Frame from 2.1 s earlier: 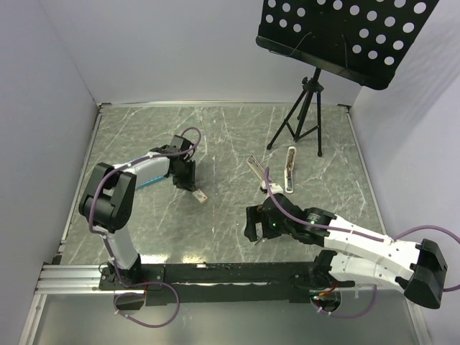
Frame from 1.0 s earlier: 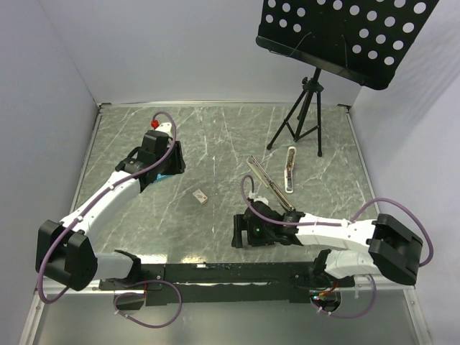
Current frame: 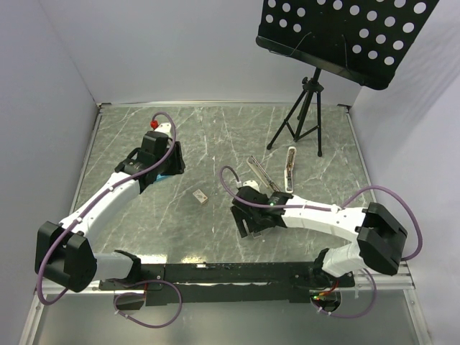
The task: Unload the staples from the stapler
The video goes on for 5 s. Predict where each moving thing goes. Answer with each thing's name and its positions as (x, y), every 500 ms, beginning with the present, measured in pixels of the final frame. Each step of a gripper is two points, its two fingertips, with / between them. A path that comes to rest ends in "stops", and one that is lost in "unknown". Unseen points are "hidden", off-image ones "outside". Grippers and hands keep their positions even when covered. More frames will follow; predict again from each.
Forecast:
small grey staple tray: (257, 232) (256, 232) hidden (236, 221) hidden hidden hidden hidden hidden hidden hidden
robot's left gripper: (174, 166)/(184, 165) (174, 166)/(184, 165) (174, 166)/(184, 166) (180, 176)/(189, 175) (183, 184)/(193, 182) (187, 188)/(195, 186) (188, 189)/(195, 187) (189, 191)/(196, 189) stops
robot's right gripper: (243, 231)/(262, 223) (248, 233)/(262, 227) (252, 233)/(258, 231) (235, 221)/(241, 218) (223, 218)/(232, 211) (225, 219)/(236, 211) (226, 218)/(234, 213) (217, 214)/(223, 210) (211, 211)/(217, 207) stops

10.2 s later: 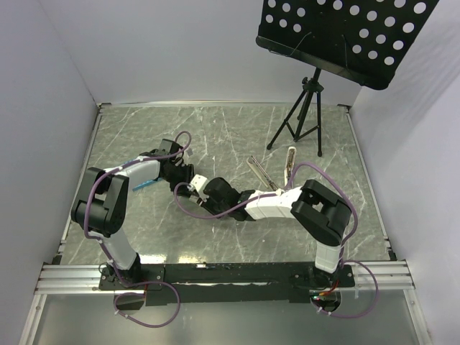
robot's left gripper: (192, 196)/(199, 195) (194, 197)/(198, 196) (197, 199)/(201, 198) (196, 199)/(201, 198) (196, 198)/(199, 198) (198, 199)/(201, 198) (198, 199)/(202, 198) (191, 193)/(209, 192) (195, 195)/(216, 201) (194, 197)/(214, 204) (196, 198)/(212, 203)
robot's right gripper: (210, 209)/(213, 204) (210, 209)/(213, 204) (209, 211)/(214, 202) (218, 214)/(227, 203) (220, 210)/(231, 201) (213, 208)/(223, 199) (212, 204)/(223, 197) (227, 212)/(239, 204) (236, 213)/(253, 204) stops

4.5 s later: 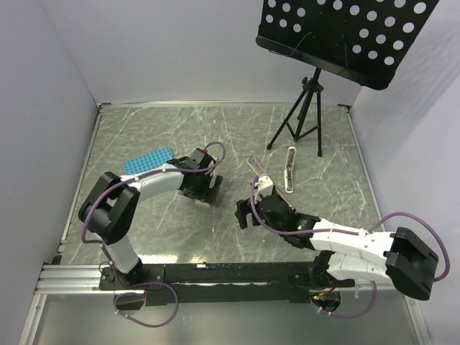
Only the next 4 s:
robot's left gripper: (194, 197)/(214, 204) (196, 198)/(212, 203) (196, 199)/(211, 205) (196, 199)/(210, 205) (195, 198)/(208, 203) (193, 197)/(208, 203) (187, 179)/(211, 186) (186, 167)/(208, 177) (185, 164)/(206, 176)
robot's right gripper: (236, 213)/(256, 203) (236, 212)/(256, 202) (236, 211)/(257, 202) (236, 211)/(257, 202) (237, 212)/(257, 202) (237, 213)/(257, 203) (237, 205)/(259, 198) (245, 191)/(269, 185) (249, 193)/(272, 187)

